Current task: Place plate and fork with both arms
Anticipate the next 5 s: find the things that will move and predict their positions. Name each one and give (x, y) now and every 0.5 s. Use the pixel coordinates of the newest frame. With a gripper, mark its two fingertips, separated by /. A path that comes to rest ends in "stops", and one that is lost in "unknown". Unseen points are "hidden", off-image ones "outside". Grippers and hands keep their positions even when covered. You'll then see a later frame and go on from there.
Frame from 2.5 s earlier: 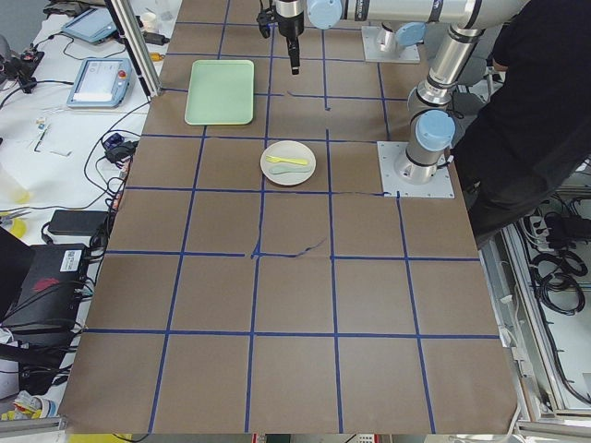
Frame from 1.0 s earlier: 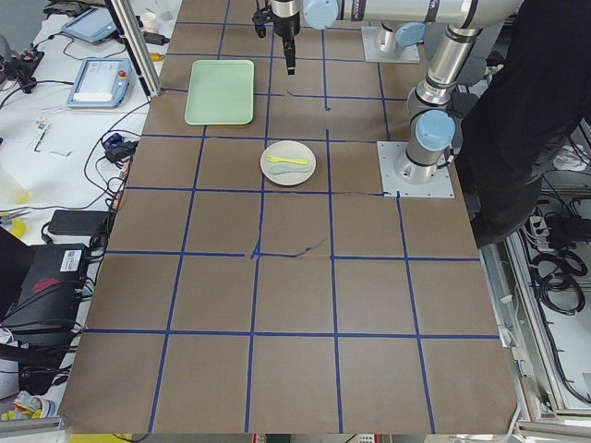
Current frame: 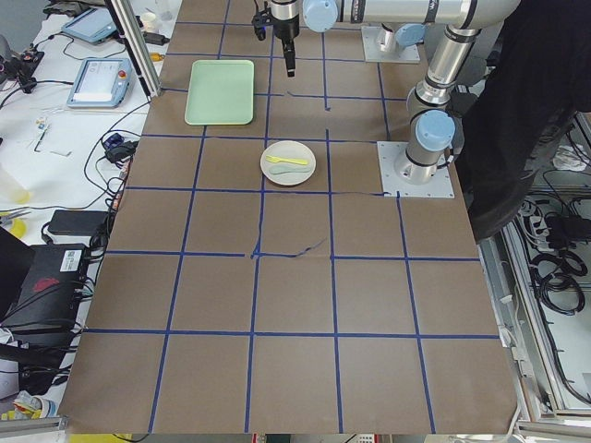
white round plate: (288, 162) (288, 162) (288, 162) (288, 162) (288, 162) (284, 159) (276, 152) (257, 129) (238, 106) (222, 88) (222, 87)
robot's left gripper: (291, 78)/(288, 60) (283, 113)/(280, 93) (282, 163)/(279, 141) (290, 189)/(286, 167) (295, 195)/(292, 177) (293, 188)/(292, 186) (284, 176)/(283, 174) (264, 147)/(263, 145) (237, 116)/(237, 114) (224, 105)/(224, 104) (225, 106)/(225, 105)

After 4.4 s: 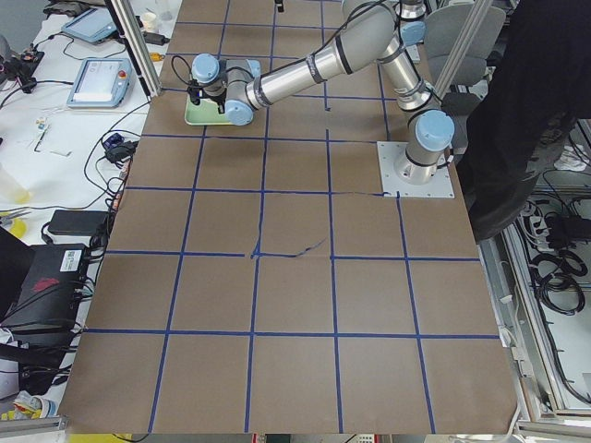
yellow plastic fork: hidden hidden hidden (221, 85) (221, 85) (221, 85) (222, 85) (223, 85) (223, 85) (223, 82) (223, 72)
robot's left gripper: (225, 106)/(224, 105) (225, 106)/(225, 105) (221, 105)/(220, 96) (226, 114)/(228, 94) (248, 108)/(253, 88) (259, 109)/(265, 89) (261, 111)/(266, 91) (261, 112)/(266, 92) (261, 112)/(266, 93) (261, 113)/(266, 93) (261, 117)/(265, 97)
robot's right gripper: (280, 15)/(281, 2) (280, 14)/(281, 2) (266, 16)/(268, 3) (238, 28)/(241, 16) (222, 56)/(227, 47) (216, 76)/(222, 67) (219, 83)/(223, 78) (222, 89)/(226, 84) (225, 91)/(229, 85) (228, 91)/(230, 87) (226, 82)/(227, 80)

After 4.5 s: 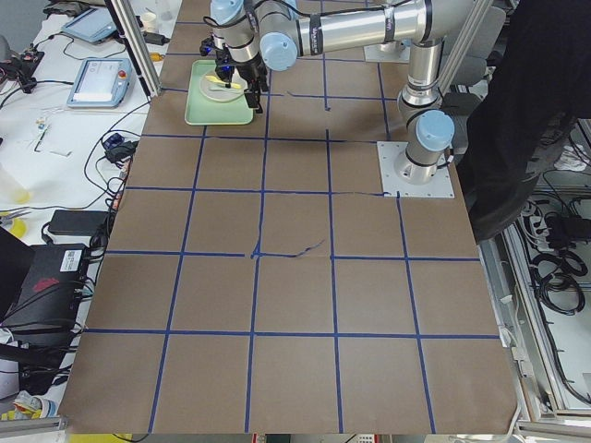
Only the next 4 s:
yellow plastic fork: (223, 82) (223, 71) (223, 61) hidden hidden hidden (231, 70) stops
robot's left gripper: (261, 113)/(266, 93) (261, 117)/(265, 97) (261, 115)/(265, 95) (262, 114)/(266, 94) (263, 115)/(267, 95) (264, 112)/(268, 92) (267, 102)/(269, 82) (274, 97)/(273, 78) (277, 98)/(276, 81)
robot's right gripper: (228, 90)/(230, 88) (226, 80)/(227, 78) (228, 62)/(229, 61) (235, 65)/(235, 64) (234, 69)/(234, 67) (233, 59)/(233, 50) (256, 27)/(255, 16) (278, 3)/outside (280, 3)/outside

